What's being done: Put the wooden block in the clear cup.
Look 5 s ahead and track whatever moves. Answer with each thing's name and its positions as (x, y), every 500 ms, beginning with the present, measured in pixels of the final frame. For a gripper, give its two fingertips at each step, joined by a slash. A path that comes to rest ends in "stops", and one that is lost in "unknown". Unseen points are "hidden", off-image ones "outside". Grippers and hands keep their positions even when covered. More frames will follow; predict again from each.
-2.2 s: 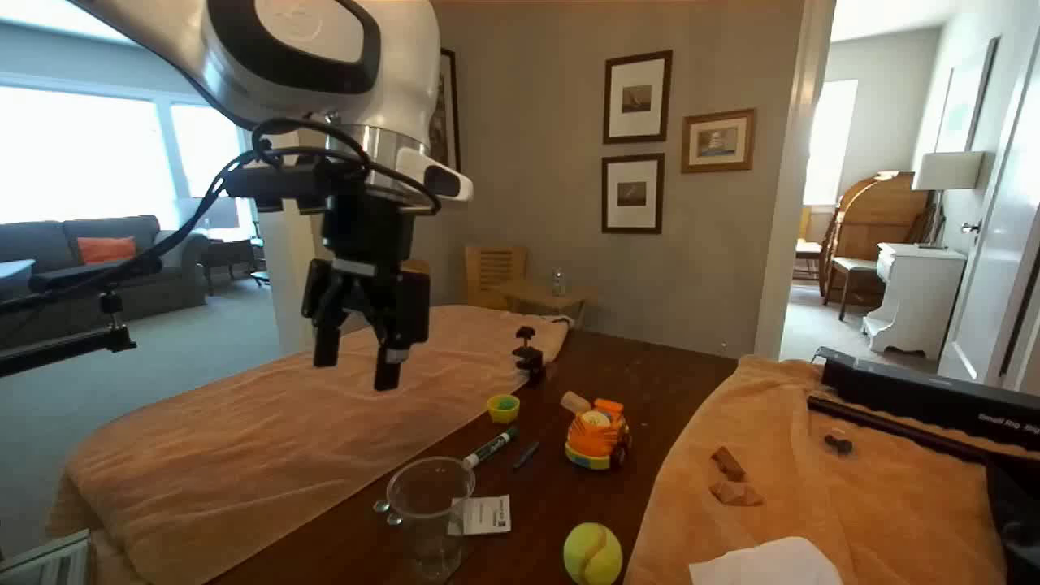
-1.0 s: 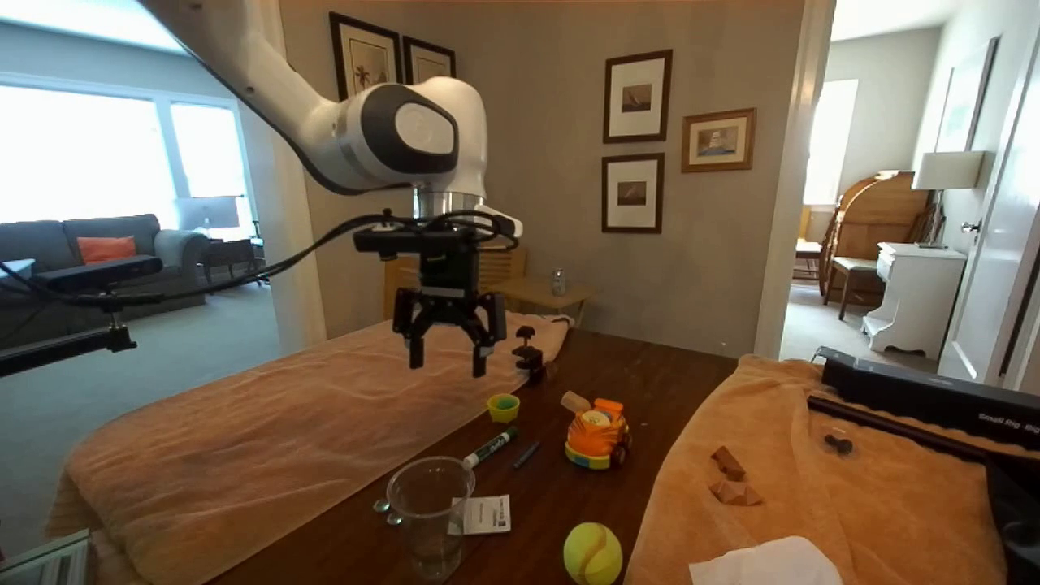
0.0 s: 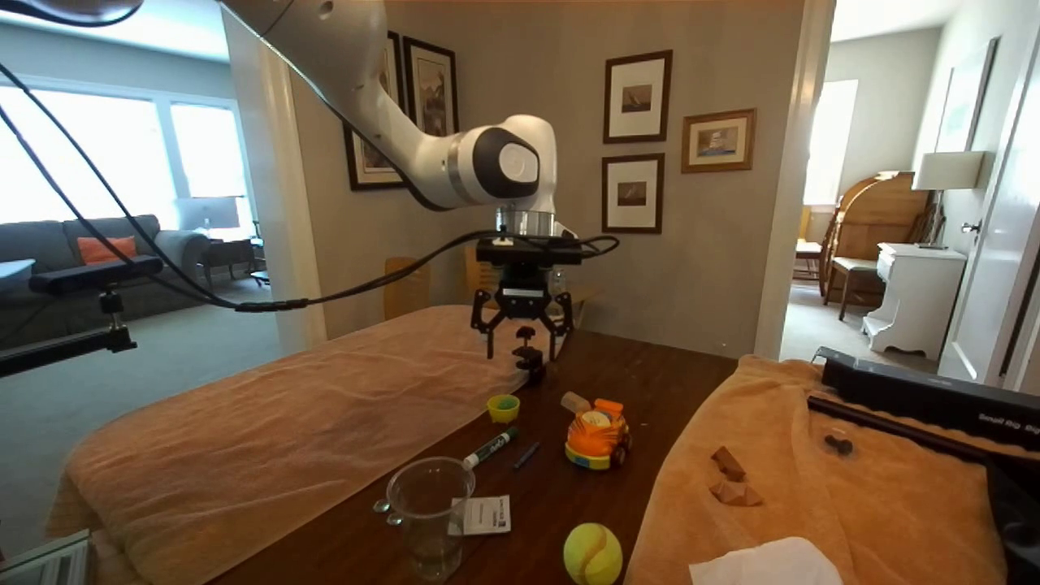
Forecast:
wooden block: (577, 403) (577, 403) (577, 403) (577, 403) (577, 403) (577, 403) (577, 403) (577, 403) (575, 397) (561, 379) (533, 360)
gripper: (551, 360)/(495, 359) (559, 364)/(505, 367) (568, 368)/(525, 378) (580, 367)/(547, 380) (582, 378)/(550, 391) (584, 381)/(553, 395) (583, 385)/(552, 401) (581, 394)/(560, 406) (577, 399)/(569, 404) (558, 380)/(550, 383) (529, 361)/(519, 364)

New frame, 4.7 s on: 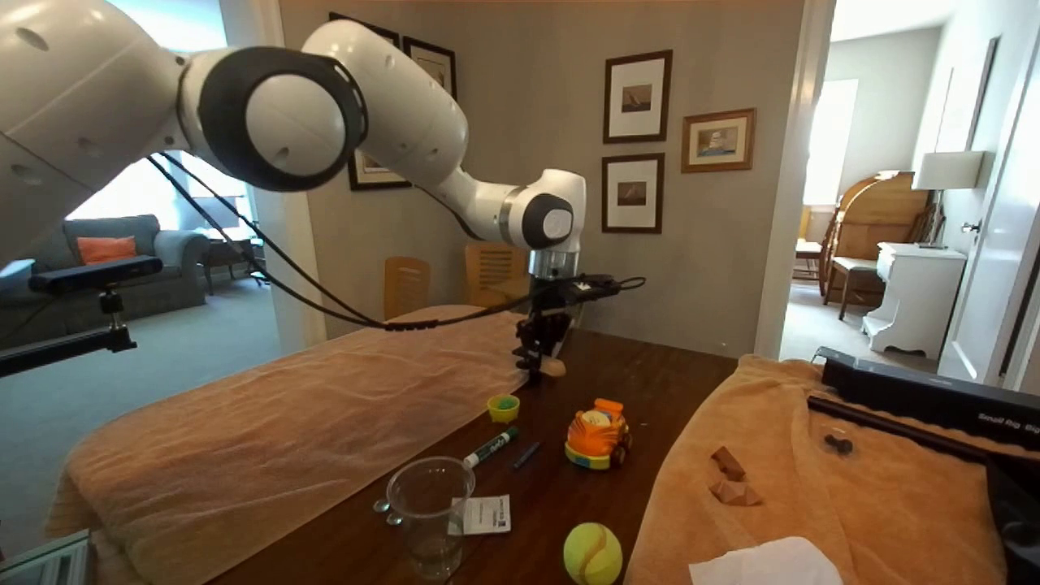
wooden block: (549, 364) (518, 356) (482, 357) (431, 370) (404, 379) (404, 378) (418, 366) (427, 361) (423, 383) (425, 408) (433, 430)
gripper: (546, 367)/(538, 370) (513, 360)/(503, 362) (489, 359)/(478, 363) (437, 373)/(423, 378) (410, 376)/(394, 380) (411, 379)/(394, 383) (427, 367)/(409, 372) (435, 355)/(415, 358) (430, 376)/(409, 378) (436, 408)/(415, 411) (442, 423)/(421, 426)

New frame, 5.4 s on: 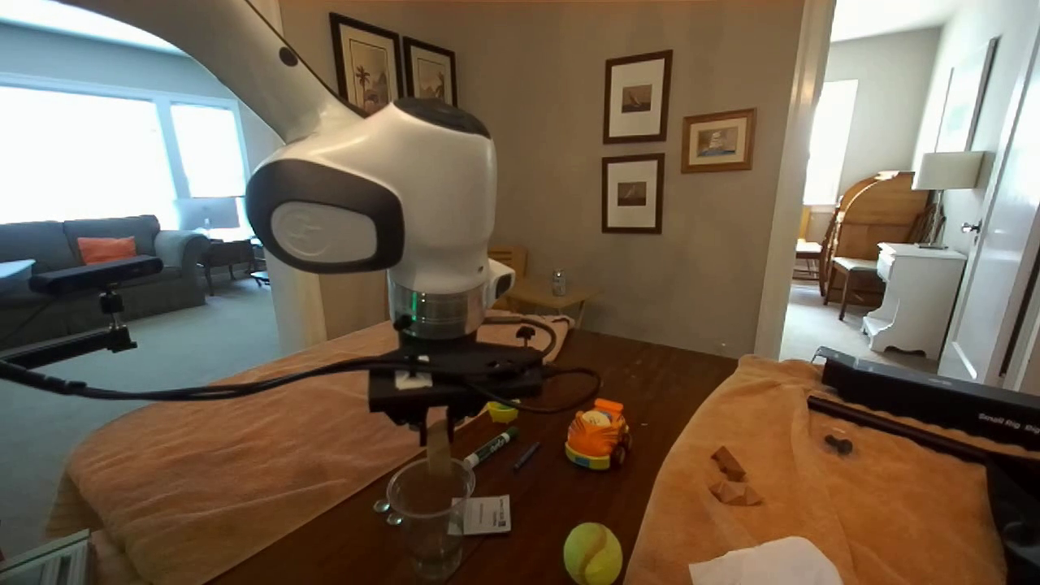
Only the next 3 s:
wooden block: (439, 447) (430, 466) (425, 493) (427, 533) stops
gripper: (447, 440)/(426, 442) (439, 459)/(417, 461) (432, 468)/(410, 471) (449, 463)/(397, 469) (468, 431)/(394, 441) (481, 390)/(416, 389) (463, 388)/(404, 379)

